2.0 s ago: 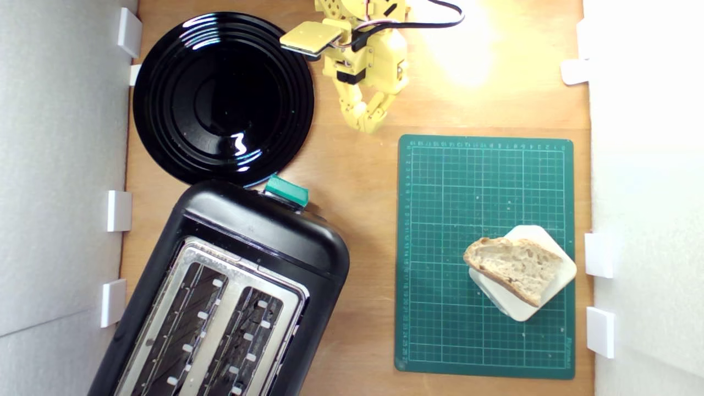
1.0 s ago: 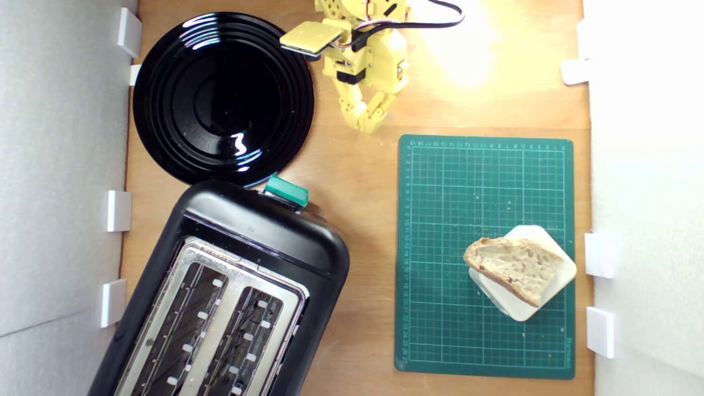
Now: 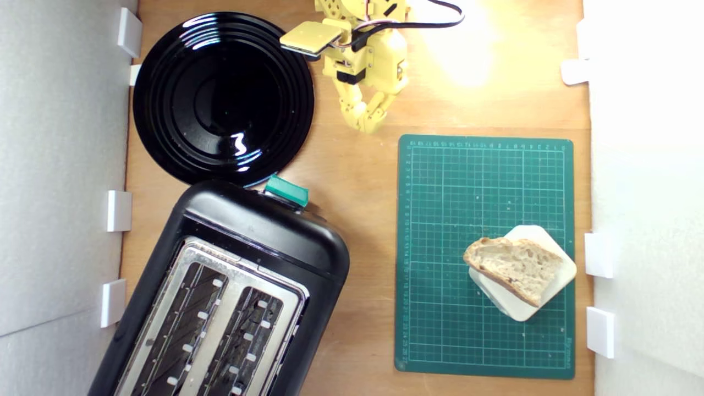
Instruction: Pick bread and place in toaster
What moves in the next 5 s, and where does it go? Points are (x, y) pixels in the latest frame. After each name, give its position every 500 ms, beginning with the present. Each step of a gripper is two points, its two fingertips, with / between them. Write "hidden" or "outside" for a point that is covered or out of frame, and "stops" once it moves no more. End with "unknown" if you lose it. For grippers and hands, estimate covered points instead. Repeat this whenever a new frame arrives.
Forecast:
robot's right gripper: (365, 125)/(363, 124) (365, 125)/(363, 124) (368, 125)/(367, 124) (373, 124)/(372, 124) (376, 126)/(375, 125) (384, 165)/(383, 165) (380, 175)/(380, 174) (404, 165)/(404, 165) (412, 157)/(412, 157) (425, 171)/(425, 171) (426, 183)/(425, 183)

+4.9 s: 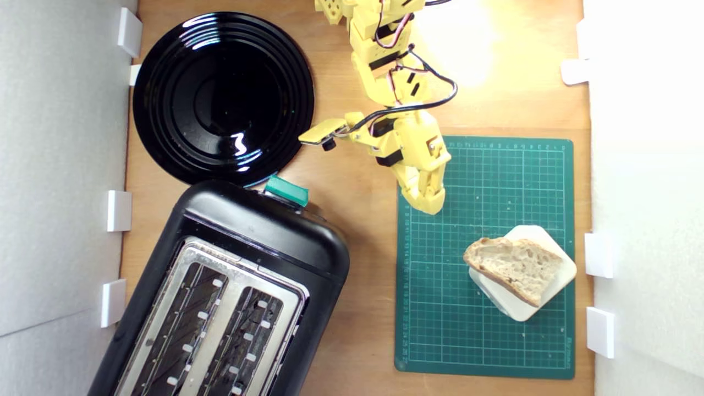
robot's right gripper: (425, 184)/(424, 184) (426, 190)/(425, 189) (446, 197)/(440, 196) (459, 206)/(445, 206) (466, 213)/(445, 213) (467, 224)/(447, 223) (474, 231)/(455, 229) (487, 236)/(467, 237) (492, 241)/(472, 242) (495, 244)/(475, 244) (499, 248)/(479, 251)

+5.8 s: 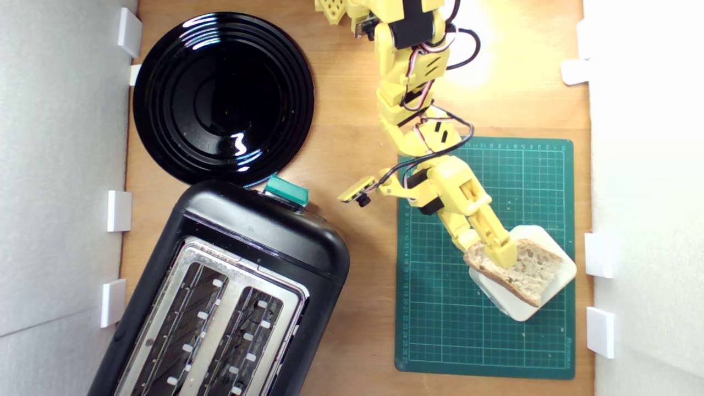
slice of bread: (515, 268) (517, 273) (518, 276) (538, 292) (563, 316) (524, 331) (463, 326) (392, 311) (306, 287) (257, 266) (211, 238)
robot's right gripper: (498, 247)/(481, 249) (491, 241)/(481, 243) (489, 240)/(480, 242) (494, 248)/(485, 252) (532, 271)/(519, 280) (499, 305)/(479, 309) (444, 296)/(415, 303) (410, 285)/(378, 287) (302, 281)/(273, 272) (270, 267)/(243, 253) (221, 229)/(193, 211)

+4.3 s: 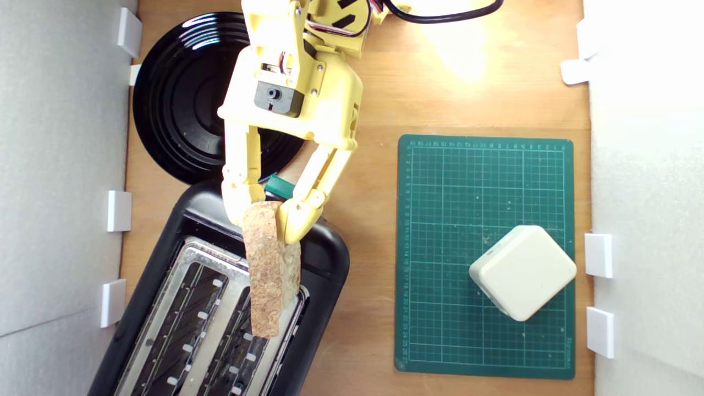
slice of bread: (271, 267) (231, 251) (194, 231) (179, 241) (173, 260) (172, 272) (171, 284) (174, 300) (185, 307) stops
robot's right gripper: (280, 268)/(254, 255) (245, 245)/(215, 229) (199, 221)/(172, 201) (192, 242)/(168, 221) (175, 261)/(151, 239) (176, 274)/(153, 252) (176, 289)/(154, 266) (179, 300)/(157, 277) (199, 316)/(178, 294) (204, 317)/(185, 296) (221, 338)/(182, 297)

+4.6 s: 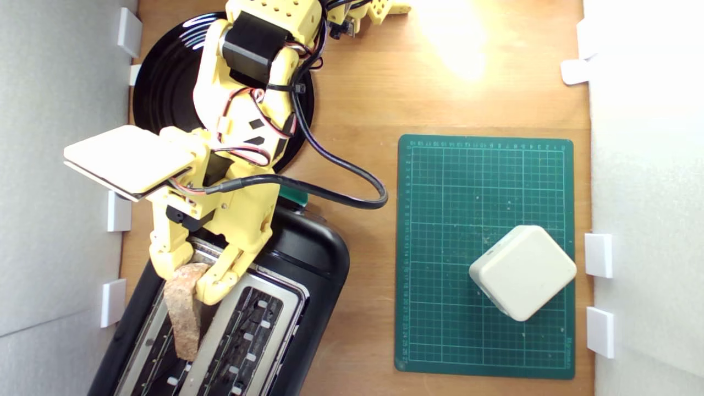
robot's right gripper: (206, 321)/(183, 296) (219, 338)/(179, 297) (181, 308)/(131, 260) (263, 258)/(237, 232) (362, 232)/(327, 208) (368, 190)/(355, 180) (372, 159)/(369, 157) (378, 155)/(375, 153) stops

